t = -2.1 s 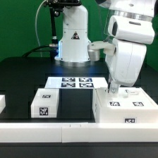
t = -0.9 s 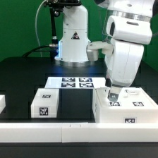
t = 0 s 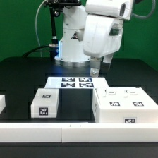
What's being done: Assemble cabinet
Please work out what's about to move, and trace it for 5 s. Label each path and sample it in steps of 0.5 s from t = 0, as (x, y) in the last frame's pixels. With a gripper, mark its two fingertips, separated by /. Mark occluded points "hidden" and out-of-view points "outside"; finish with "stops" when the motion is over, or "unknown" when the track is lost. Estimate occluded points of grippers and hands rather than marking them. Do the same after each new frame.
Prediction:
white cabinet body with doors: (125, 105) (125, 105) (125, 105) (125, 105) (125, 105) (125, 105) (125, 105) (125, 105) (125, 105) (121, 103) (114, 98)
gripper: (96, 75)/(104, 70) (89, 72)/(115, 72) (88, 72)/(120, 73) (90, 77)/(120, 78) (93, 92)/(121, 93) (102, 94)/(132, 94) (98, 99)/(129, 99) (100, 100)/(125, 100) (109, 100)/(117, 100) (109, 100)/(117, 100) (99, 86)/(107, 86)

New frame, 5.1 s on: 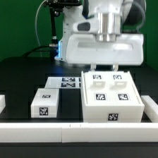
white cabinet body with doors: (112, 97) (118, 94) (123, 92) (125, 89) (127, 89) (130, 92) (132, 94) (133, 96) stops
gripper: (100, 79)/(109, 79) (104, 75)/(113, 75) (115, 66)/(125, 66) (117, 63)/(126, 63) (116, 59)/(126, 59) (124, 60)/(135, 60) (124, 61)/(135, 61) (128, 64)/(139, 64) (118, 63)/(148, 63) (88, 37)/(126, 35) (76, 39)/(113, 38)

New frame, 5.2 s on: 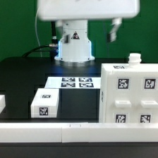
white rectangular cabinet top: (45, 103) (45, 103) (45, 103) (45, 103) (45, 103) (45, 103) (43, 100) (64, 63) (77, 43) (114, 29) (132, 36)
gripper: (65, 45)/(102, 44) (32, 81)/(66, 80) (22, 91)/(56, 91) (26, 98)/(58, 99) (28, 102)/(60, 102) (29, 104)/(57, 105) (32, 99)/(55, 100) (53, 56)/(79, 56) (57, 51)/(83, 51) (107, 27)/(138, 27) (113, 33)/(144, 33)

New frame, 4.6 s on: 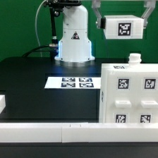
white rectangular cabinet top: (123, 27) (134, 38) (139, 46) (139, 53) (140, 55) (140, 55) (137, 55) (135, 55) stops
gripper: (105, 28)/(136, 28) (117, 37)/(148, 37) (122, 49)/(152, 50) (121, 55)/(152, 56) (122, 56)/(153, 56) (122, 56)/(153, 56) (121, 56)/(151, 58) (122, 56)/(146, 58) (122, 56)/(138, 58) (116, 47)/(145, 51) (112, 39)/(151, 39)

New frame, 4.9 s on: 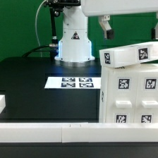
gripper: (112, 39)/(151, 38) (122, 40)/outside (125, 40)/outside (137, 40)/(154, 39) (151, 39)/(143, 38) (150, 42)/(135, 40) (142, 58)/(129, 52) (135, 58)/(130, 55) (129, 57)/(138, 56) (123, 56)/(146, 57) (119, 56)/(147, 58)

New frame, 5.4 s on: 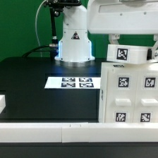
gripper: (122, 57)/(148, 58) (125, 57)/(142, 60) (129, 58)/(141, 61) (123, 46)/(152, 48) (115, 46)/(156, 44) (119, 43)/(153, 41) (126, 43)/(146, 41) (136, 44)/(136, 40) (142, 55)/(134, 50) (136, 57)/(132, 53) (127, 56)/(137, 54)

